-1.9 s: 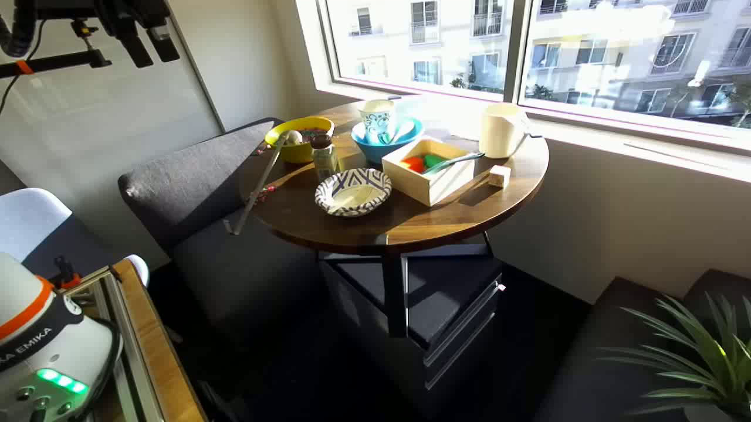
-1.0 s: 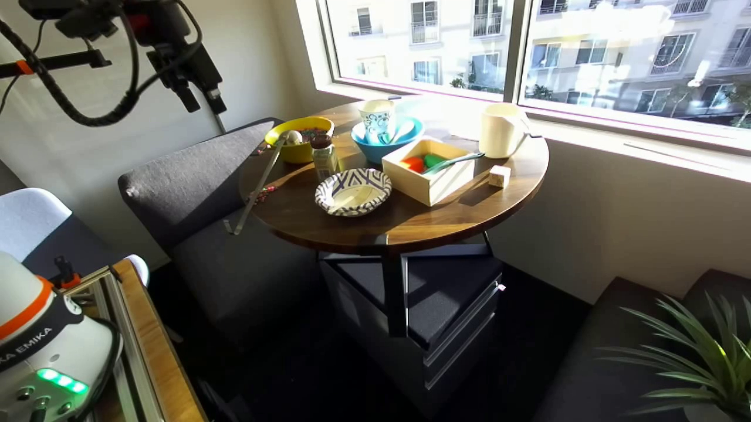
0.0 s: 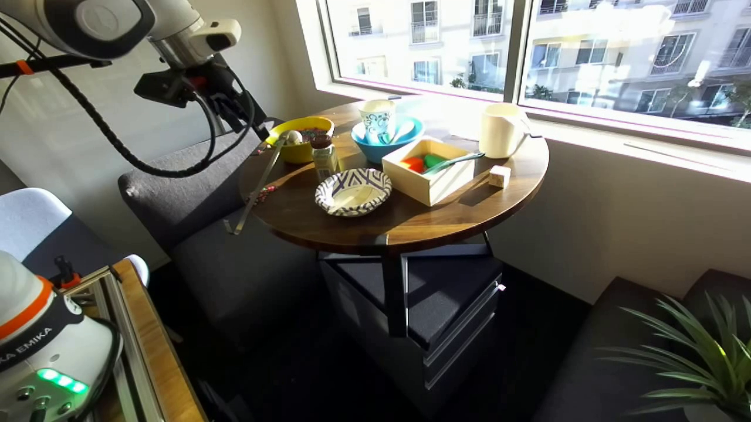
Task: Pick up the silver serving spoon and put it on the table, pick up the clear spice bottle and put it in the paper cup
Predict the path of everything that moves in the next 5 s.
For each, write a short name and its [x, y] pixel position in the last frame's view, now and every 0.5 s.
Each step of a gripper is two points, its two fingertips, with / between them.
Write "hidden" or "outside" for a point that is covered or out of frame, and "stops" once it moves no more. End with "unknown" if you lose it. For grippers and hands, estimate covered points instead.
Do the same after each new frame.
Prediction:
silver serving spoon: [264, 179] [264, 179] [264, 179] [264, 178] [264, 168] [265, 142] [278, 109] [295, 80] [317, 81] [330, 87] [340, 98]
gripper: [265, 137]/[240, 131] [276, 154]/[249, 148] [279, 168]/[261, 165] [279, 162]/[274, 161] [279, 152]/[274, 152] [280, 120]/[275, 121] [279, 103]/[274, 104] [299, 68]/[295, 71] [320, 75]/[317, 78] [334, 75]/[331, 79] [341, 92]/[338, 95]

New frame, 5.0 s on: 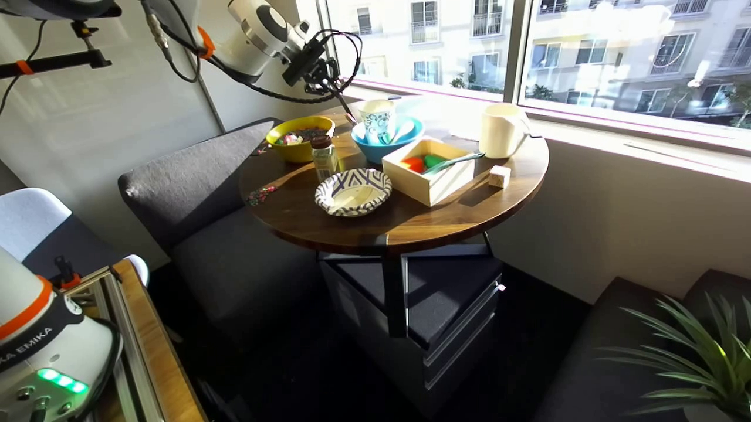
silver serving spoon: [340, 98] [351, 105] [356, 110] stops
gripper: [341, 92]/[338, 95] [357, 99]/[354, 102] [359, 109]/[354, 113] [363, 71]/[346, 84] outside/[365, 24] outside/[378, 28] [363, 51]/[336, 70] [342, 114]/[310, 116] [336, 108]/[303, 115] [342, 130]/[307, 137] [338, 155]/[305, 158]

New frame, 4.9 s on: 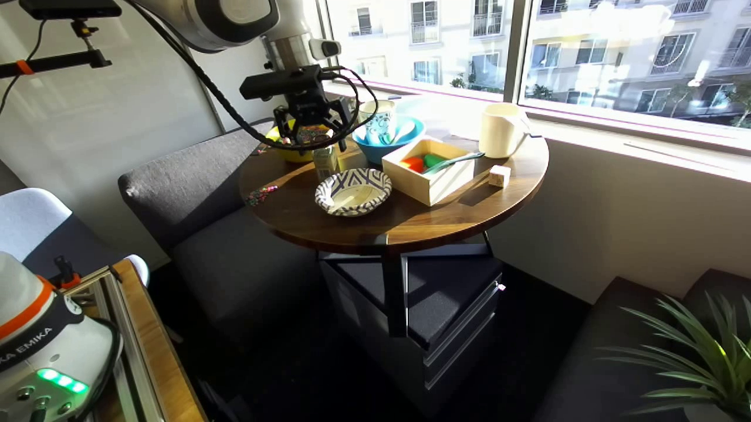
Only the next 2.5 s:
clear spice bottle: [325, 158] [321, 156] [336, 108] [355, 93] [373, 83] [379, 97]
gripper: [342, 150]/[305, 155] [329, 157]/[309, 158] [342, 104]/[323, 109] [358, 36]/[341, 47] [379, 76]/[362, 83] [385, 91]/[368, 95]

